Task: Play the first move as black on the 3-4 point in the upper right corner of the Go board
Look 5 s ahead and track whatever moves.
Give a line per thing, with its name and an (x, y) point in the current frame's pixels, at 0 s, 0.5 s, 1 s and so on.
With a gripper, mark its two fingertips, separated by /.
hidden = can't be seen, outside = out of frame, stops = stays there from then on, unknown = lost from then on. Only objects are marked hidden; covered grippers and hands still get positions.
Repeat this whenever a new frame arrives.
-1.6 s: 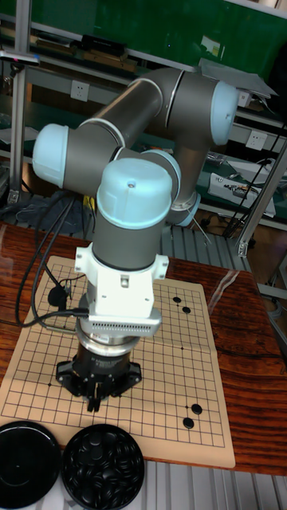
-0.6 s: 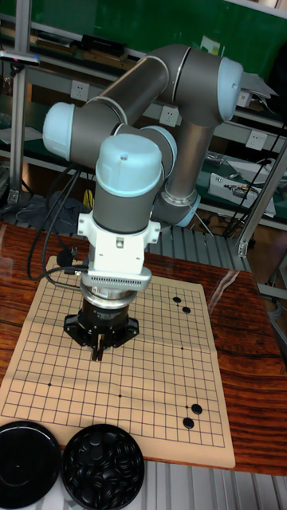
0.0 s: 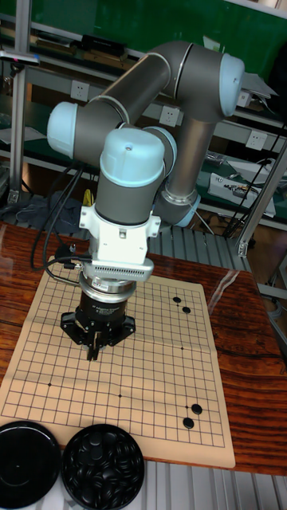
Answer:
black Go stone: (92, 356) (92, 342) (92, 328) (92, 314) (85, 316) (77, 319) (75, 319) (78, 314) (85, 298) (88, 290) (88, 285)
black two-finger gripper: (89, 359)/(95, 360) (89, 345)/(95, 345) (89, 331)/(95, 331) (89, 317)/(95, 316) (82, 319)/(87, 319) (75, 321)/(80, 322) (73, 321)/(78, 322) (76, 316)/(81, 317) (82, 300)/(88, 300) (85, 291)/(91, 291) (85, 286)/(90, 286)

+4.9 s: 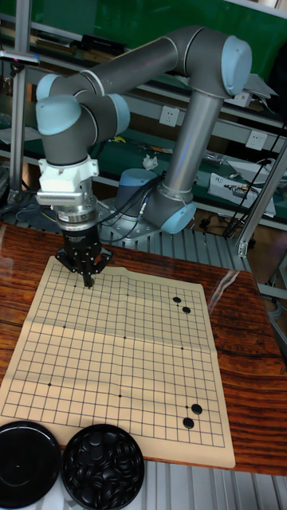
black Go stone: (89, 285) (82, 285) (75, 284) (77, 280) (86, 275) (86, 274) (87, 273) (87, 273) (86, 273) (82, 274) (77, 274)
black two-finger gripper: (87, 286)/(91, 286) (79, 286)/(84, 286) (72, 285)/(77, 286) (75, 281)/(80, 281) (83, 276)/(88, 275) (84, 275)/(89, 274) (84, 275)/(89, 273) (85, 274)/(89, 272) (84, 274)/(88, 272) (79, 275)/(83, 273) (75, 275)/(79, 273)

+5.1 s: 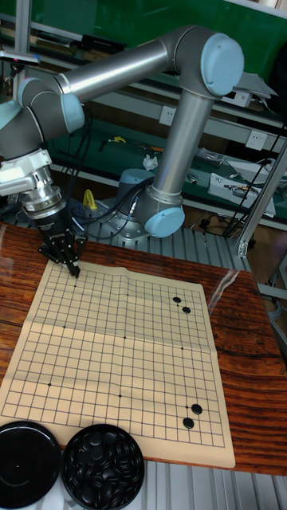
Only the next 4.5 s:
black Go stone: (76, 274) (77, 276) (79, 278) stops
black two-finger gripper: (74, 276)/(78, 273) (75, 277)/(79, 275) (76, 279)/(80, 277) (77, 280)/(81, 278) (77, 280)/(81, 278) (72, 279)/(81, 276) (68, 278)/(80, 275) (71, 274)/(79, 272) (73, 271)/(79, 270) (75, 269)/(78, 268)

